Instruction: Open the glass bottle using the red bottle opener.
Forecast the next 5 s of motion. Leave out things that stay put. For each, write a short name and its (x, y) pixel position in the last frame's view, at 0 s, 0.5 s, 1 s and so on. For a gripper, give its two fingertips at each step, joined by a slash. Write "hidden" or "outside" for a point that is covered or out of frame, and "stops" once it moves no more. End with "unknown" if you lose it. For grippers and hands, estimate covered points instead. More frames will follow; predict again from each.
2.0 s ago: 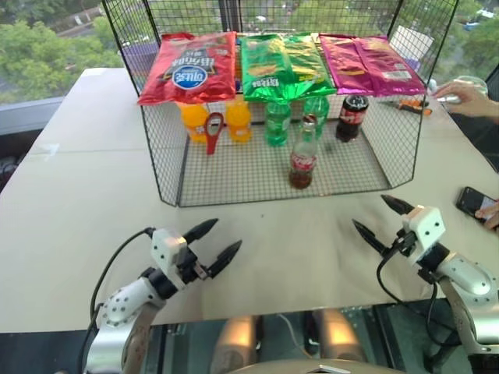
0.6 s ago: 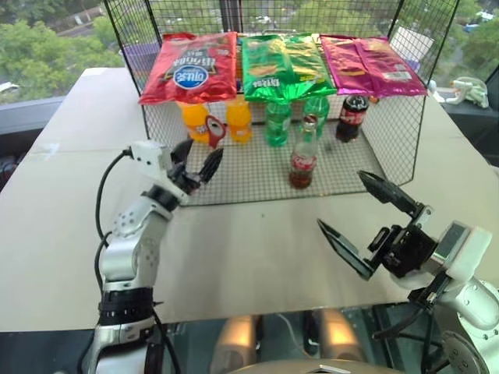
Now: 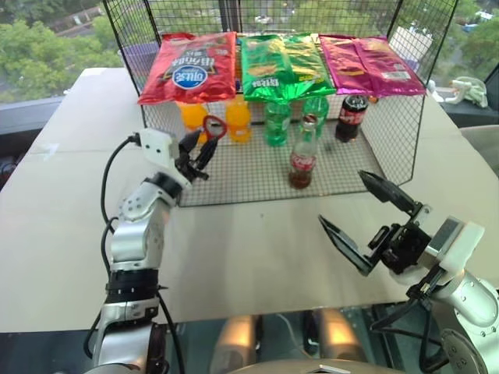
red bottle opener: (214, 132) (215, 130) (216, 128) (217, 128) (218, 130) (218, 132) (218, 133) (239, 149) (260, 165) (270, 171) (269, 173)
left gripper: (200, 130)/(218, 137) (206, 129)/(217, 134) (211, 128)/(216, 131) (213, 129)/(217, 132) (214, 132)/(218, 134) (214, 133)/(218, 135) (212, 133)/(217, 136) (233, 149)/(238, 152) (254, 165)/(258, 168) (263, 171)/(268, 174) (262, 173)/(267, 175)
right gripper: (319, 215)/(359, 171) (319, 215)/(358, 171) (319, 214)/(358, 172) (318, 215)/(358, 171) (318, 216)/(357, 173) (316, 217)/(355, 174) (314, 220)/(352, 175) (306, 215)/(335, 180) (299, 209)/(319, 186) (273, 197)/(291, 187) (262, 194)/(280, 186)

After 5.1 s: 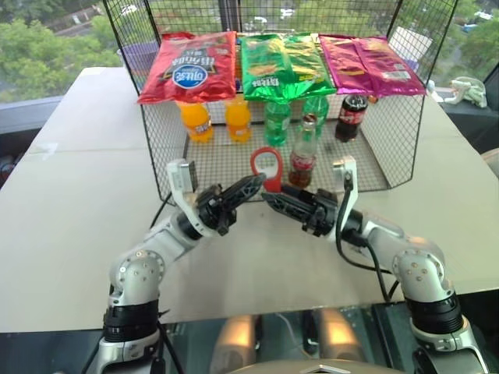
red bottle opener: (268, 173) (271, 178) (300, 178) (347, 178) (362, 181) (363, 186) (360, 190) (359, 188) (353, 180) (337, 170) (328, 165)
glass cola bottle: (303, 155) (303, 155) (303, 155) (304, 155) (303, 158) (299, 176) (306, 190) stops
metal bottle cap: (310, 119) (310, 119) (310, 119) (310, 119) (308, 122) (300, 139) (312, 155) (316, 161) (315, 160) (312, 159) (309, 161)
left gripper: (262, 173)/(267, 175) (262, 175)/(267, 180) (266, 163)/(278, 180) (284, 148)/(303, 171) (304, 147)/(319, 164) (298, 164)/(313, 183) (306, 175)/(320, 199) (308, 172)/(323, 203) (309, 171)/(324, 197) stops
right gripper: (261, 194)/(279, 185) (263, 194)/(275, 190) (288, 193)/(299, 190) (332, 192)/(340, 190) (344, 193)/(354, 192) (346, 197)/(355, 196) (345, 202)/(355, 200) (346, 199)/(356, 198) (344, 189)/(354, 186) (336, 177)/(344, 171) (330, 169)/(336, 161)

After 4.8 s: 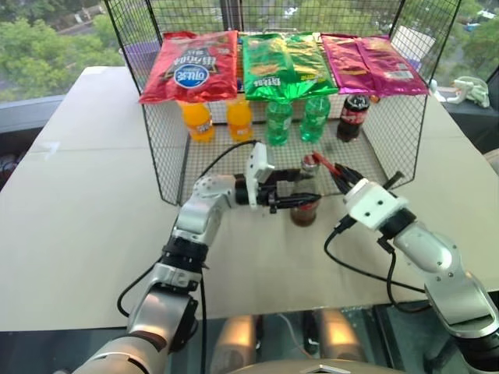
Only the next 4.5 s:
red bottle opener: (330, 167) (326, 161) (324, 162) (330, 160) (342, 142) (355, 178) (349, 206) (349, 215) stops
metal bottle cap: (310, 161) (306, 161) (309, 161) (319, 161) hidden hidden (207, 266) stops
left gripper: (307, 173)/(321, 196) (310, 175)/(320, 196) (313, 175)/(321, 196) (318, 177)/(325, 199) (320, 178)/(327, 200) (316, 176)/(326, 199) (314, 175)/(326, 198) (314, 175)/(326, 198) (312, 168)/(326, 202) (260, 181)/(276, 210)
right gripper: (330, 171)/(336, 164) (331, 166)/(335, 157) (328, 167)/(332, 157) (339, 163)/(338, 151) (349, 147)/(349, 135) (350, 189)/(358, 183) (341, 215)/(350, 213) (346, 221)/(369, 217) (348, 221)/(377, 201) (357, 238)/(387, 210)

